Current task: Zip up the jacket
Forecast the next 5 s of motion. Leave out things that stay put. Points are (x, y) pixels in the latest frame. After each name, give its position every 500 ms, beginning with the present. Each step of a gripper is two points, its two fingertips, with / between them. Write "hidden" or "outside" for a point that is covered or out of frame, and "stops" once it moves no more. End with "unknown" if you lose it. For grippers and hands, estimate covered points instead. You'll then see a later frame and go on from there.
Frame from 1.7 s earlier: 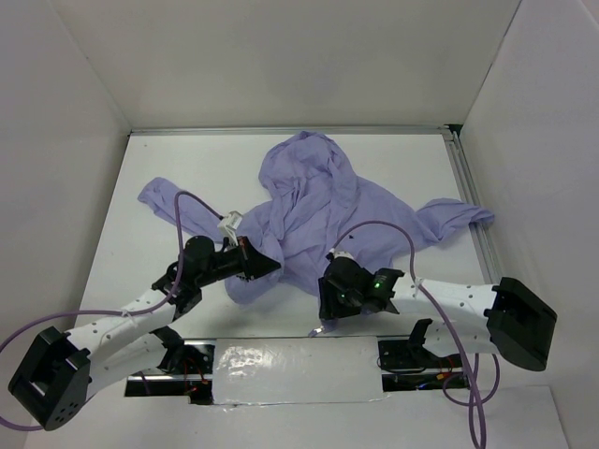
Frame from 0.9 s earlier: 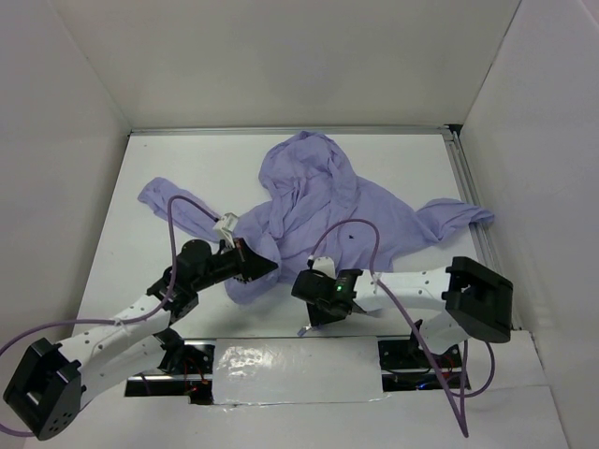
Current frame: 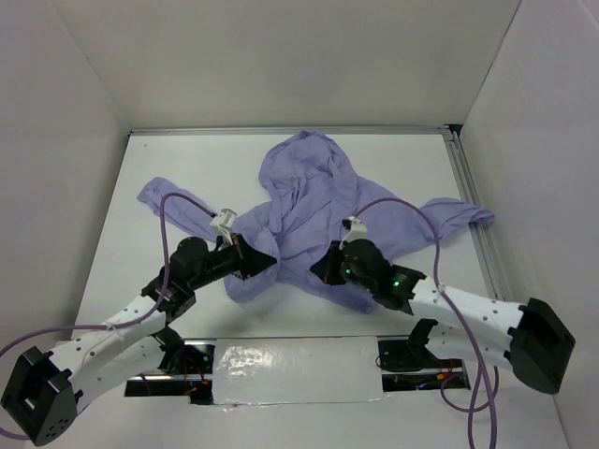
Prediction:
lavender hooded jacket: (315, 223) (314, 228) (312, 237) stops
robot's left gripper: (276, 258)/(276, 258) (279, 239)/(279, 239) (275, 231)/(275, 231) (277, 232)/(277, 232) (280, 236)/(280, 236) stops
robot's right gripper: (311, 269)/(311, 269) (292, 240)/(292, 240) stops

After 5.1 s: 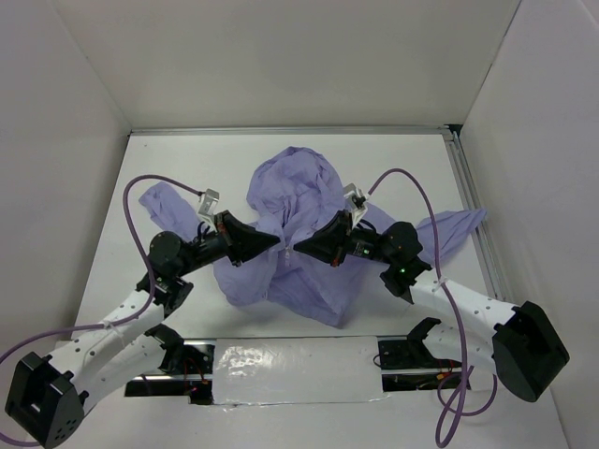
robot's left gripper: (279, 237)/(279, 237) (280, 238)/(280, 238) (280, 239)/(280, 239) (281, 238)/(281, 238) (282, 241)/(282, 241) (282, 239)/(282, 239) (283, 242)/(283, 242) (283, 239)/(286, 249) (284, 243)/(285, 247) (288, 244)/(288, 244) (291, 255)/(291, 255)

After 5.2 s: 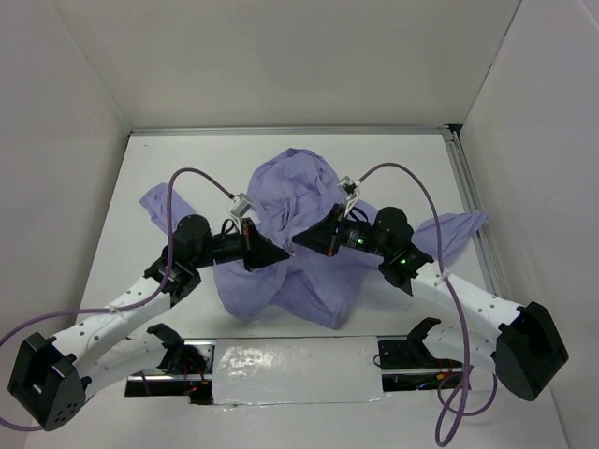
robot's left gripper: (289, 253)/(289, 253) (292, 245)/(292, 245) (291, 250)/(291, 250) (291, 251)/(291, 251) (290, 250)/(290, 250) (290, 254)/(290, 254) (290, 260)/(290, 260) (287, 265)/(287, 265) (287, 270)/(287, 270) (290, 272)/(290, 272) (278, 266)/(294, 276)
robot's right gripper: (293, 236)/(294, 236) (298, 261)/(309, 251) (294, 267)/(307, 256) (291, 258)/(294, 254) (294, 262)/(296, 261) (296, 267)/(297, 266) (297, 270)/(298, 270) (301, 267)/(301, 267) (299, 264)/(299, 264) (298, 257)/(298, 257) (297, 263)/(297, 263)

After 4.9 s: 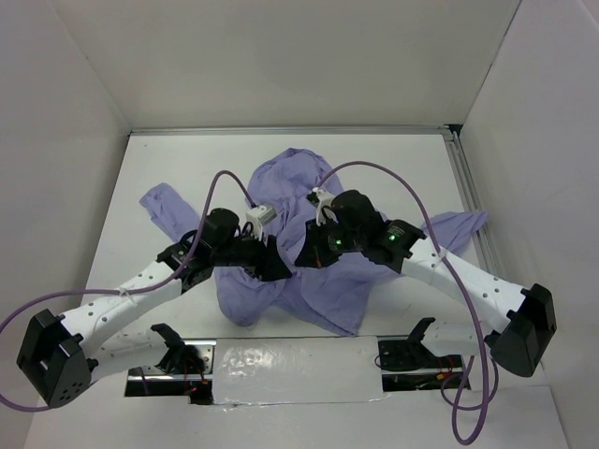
robot's left gripper: (283, 267)/(292, 274) (265, 249)/(285, 270) (289, 244)/(304, 275) (297, 241)/(311, 266) (290, 240)/(306, 267) (295, 249)/(301, 259) (299, 252)/(299, 252) (297, 257)/(297, 257) (297, 254)/(299, 259) (300, 248)/(308, 263) (302, 248)/(309, 264)
robot's right gripper: (297, 262)/(297, 262) (301, 260)/(301, 260) (303, 252)/(303, 252) (303, 252)/(303, 252) (304, 250)/(304, 250) (304, 248)/(304, 248) (306, 241)/(306, 241) (297, 252)/(297, 252) (301, 245)/(301, 245) (307, 249)/(307, 249) (308, 248)/(308, 248)

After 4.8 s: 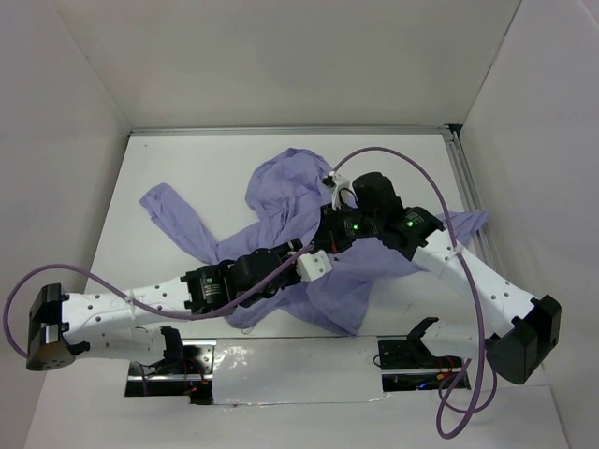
lavender hooded jacket: (314, 245) (314, 245) (314, 245) (314, 245) (314, 245) (314, 245) (313, 245) (312, 246) (310, 233) (308, 226) (308, 225)
robot's left gripper: (302, 245)/(309, 259) (304, 256)/(306, 260) (305, 253)/(309, 262) (307, 252)/(308, 254) (305, 253)/(305, 253) (294, 254)/(294, 254) (302, 265)/(302, 265) (296, 277)/(296, 277) (293, 289)/(293, 289) (291, 304)/(298, 337) (262, 245)/(281, 256)
robot's right gripper: (308, 249)/(308, 249) (309, 249)/(309, 249) (308, 249)/(308, 249) (308, 250)/(308, 250) (312, 245)/(312, 245) (293, 245)/(293, 245) (301, 229)/(301, 229) (306, 181)/(306, 181) (304, 131)/(304, 131) (334, 123)/(361, 122) (351, 149)/(379, 155)

